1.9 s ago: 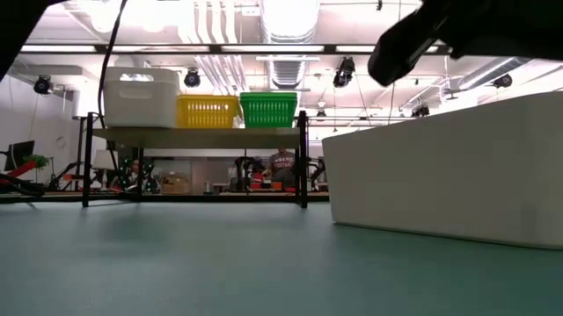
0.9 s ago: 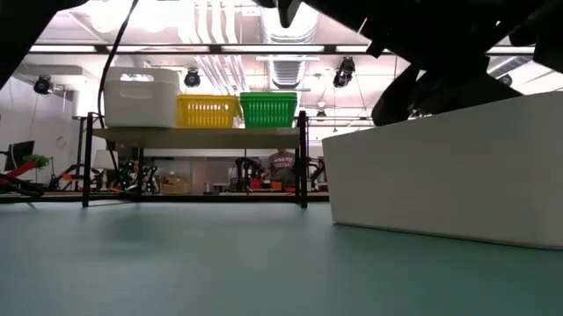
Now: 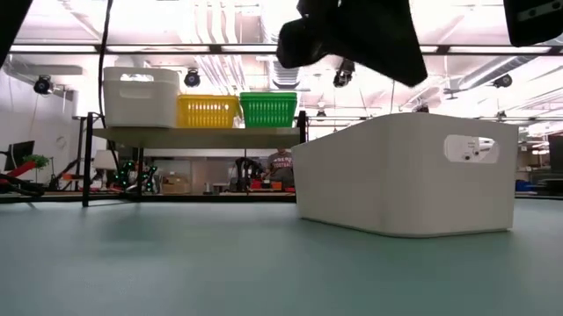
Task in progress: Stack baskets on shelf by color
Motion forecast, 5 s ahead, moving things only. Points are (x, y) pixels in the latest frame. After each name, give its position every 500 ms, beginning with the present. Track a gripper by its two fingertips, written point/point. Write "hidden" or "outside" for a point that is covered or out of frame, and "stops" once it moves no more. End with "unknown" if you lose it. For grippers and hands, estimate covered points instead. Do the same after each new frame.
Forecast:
white plastic bin: (406, 174) (406, 174) (406, 174) (406, 174) (374, 151) (296, 93) (218, 35) (155, 7) (127, 23) (150, 21) (170, 31)
robot's left gripper: (405, 81)/(405, 80) (451, 30)/(464, 14) (455, 70)/(492, 43) (467, 140)/(502, 131) (450, 110)/(450, 109) outside outside outside outside outside (169, 18)/(169, 18)
robot's right gripper: (555, 23)/(555, 23) (555, 23)/(555, 23) (555, 23)/(555, 23) (555, 24)/(555, 24) (555, 28)/(555, 28) (556, 20)/(556, 21) outside outside (408, 4)/(408, 4) stops

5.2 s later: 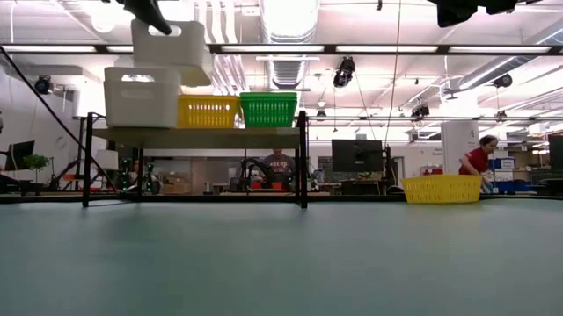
white plastic bin: (172, 54) (163, 60) (155, 61) (150, 66) (146, 75) (144, 85) (145, 89) stops
robot's left gripper: (168, 30)/(168, 30) (162, 37)/(162, 37) (148, 36)/(148, 36) (151, 44)/(151, 44) (151, 50)/(150, 50) (159, 41)/(154, 41) (146, 57)/(145, 57) (130, 86)/(130, 86) (163, 64)/(162, 64) outside outside
robot's right gripper: (404, 3)/(404, 3) (406, 9)/(406, 9) (406, 10)/(406, 10) (406, 11)/(406, 11) (406, 12)/(406, 12) (406, 12)/(406, 12) (401, 15)/(401, 15) (399, 18)/(399, 18) (390, 28)/(390, 28) (366, 76)/(366, 76) (401, 143)/(402, 143)

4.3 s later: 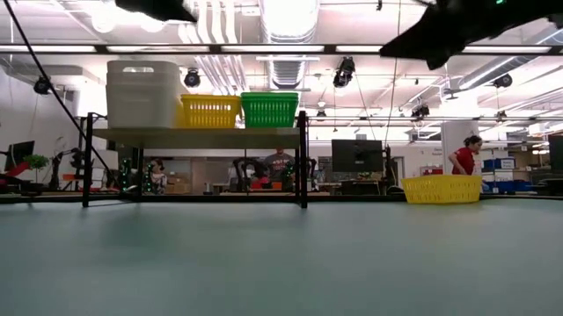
yellow slotted basket: (442, 189) (442, 189) (442, 189) (441, 187) (425, 150) (361, 57) (266, 29) (229, 55) (220, 72) (214, 90) (209, 108)
robot's left gripper: (192, 24)/(192, 24) outside outside outside outside outside outside outside outside stops
robot's right gripper: (372, 58)/(372, 58) (390, 119)/(390, 119) (415, 170)/(418, 170) (410, 189)/(417, 188) (413, 159)/(413, 159) (355, 53)/(355, 53) (265, 19)/(265, 19) (224, 45)/(224, 45) (219, 77)/(219, 77) (217, 78)/(219, 78) (206, 66)/(207, 66)

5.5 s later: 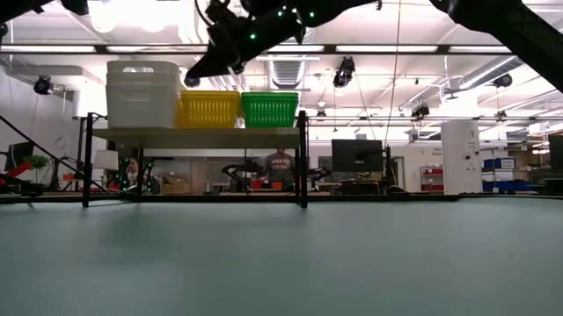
robot's right gripper: (191, 80)/(191, 80) (190, 87)/(190, 87) (191, 100)/(191, 100) (216, 71)/(216, 71) (231, 95)/(231, 95) (225, 90)/(225, 90) (221, 100)/(221, 100) (217, 96)/(217, 96) (231, 76)/(231, 76) (264, 105)/(264, 105) (265, 104)/(265, 104)

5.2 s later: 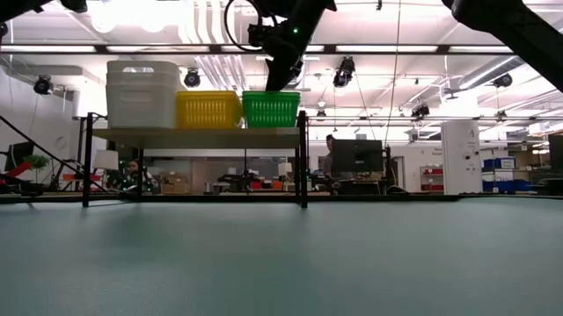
robot's left gripper: outside outside outside (74, 2)/(74, 2) (75, 8)/(75, 8) (80, 12)/(80, 12) (112, 58)/(112, 58) (113, 62)/(113, 62) stops
robot's right gripper: (265, 104)/(265, 104) (262, 102)/(262, 102) (255, 75)/(255, 75) (276, 48)/(276, 48) (326, 76)/(326, 76) (383, 81)/(383, 81) (413, 79)/(413, 79) (428, 62)/(428, 62) (432, 100)/(432, 100) (431, 108)/(431, 108) (431, 108)/(431, 108)

